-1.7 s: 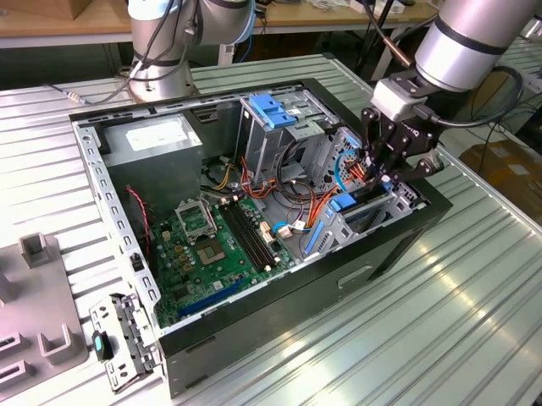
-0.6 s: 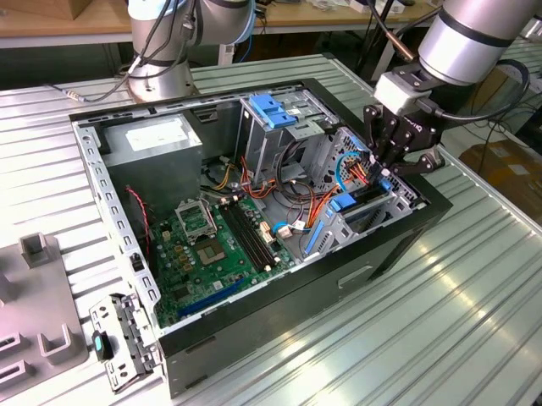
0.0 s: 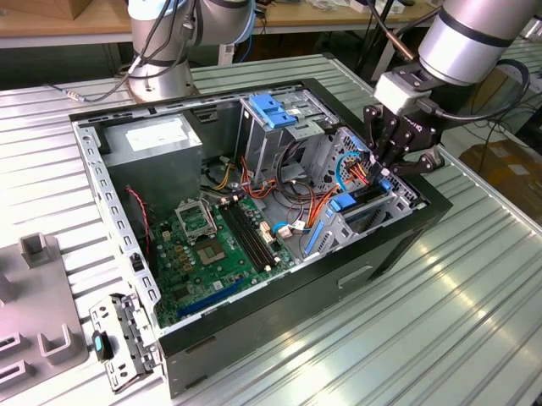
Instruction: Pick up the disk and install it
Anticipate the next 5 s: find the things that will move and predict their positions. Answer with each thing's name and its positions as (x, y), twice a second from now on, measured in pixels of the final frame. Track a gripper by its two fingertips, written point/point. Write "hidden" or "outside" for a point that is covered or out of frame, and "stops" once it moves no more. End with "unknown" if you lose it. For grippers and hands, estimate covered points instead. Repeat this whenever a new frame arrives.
gripper: (376, 177)/(376, 177) (376, 177)/(376, 177) (376, 177)/(376, 177) (376, 177)/(376, 177) (378, 174)/(378, 174) (384, 163)/(384, 163) (382, 162)/(382, 162) (382, 154)/(383, 155) (374, 149)/(374, 149) (372, 149)/(374, 150) (369, 148)/(376, 154)

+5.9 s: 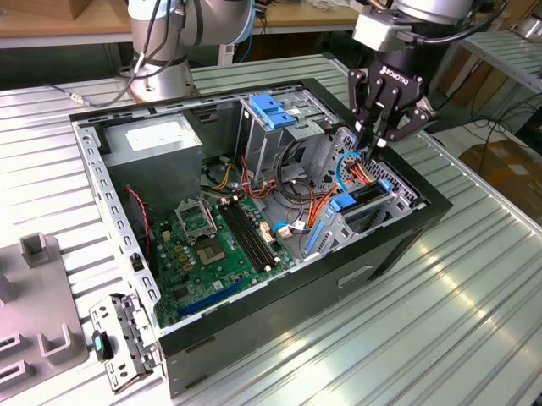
gripper: (363, 147)/(374, 155) (362, 151)/(373, 159) (366, 158)/(369, 161) (366, 160)/(370, 163) (366, 161)/(369, 163) (367, 162)/(370, 164) (368, 164)/(372, 166) (367, 163)/(375, 169) (368, 164)/(375, 169) (370, 166)/(373, 168) (371, 168)/(374, 170)

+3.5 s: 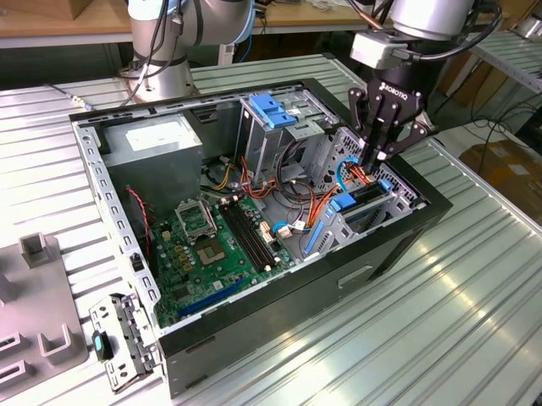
gripper: (367, 163)/(375, 169) (368, 164)/(375, 169) (370, 166)/(373, 168) (371, 168)/(374, 170) (372, 173)/(375, 175) (372, 175)/(375, 177) (371, 178)/(374, 180) (370, 179)/(373, 182) (367, 178)/(370, 181) (364, 177)/(367, 179) (367, 181)/(370, 183)

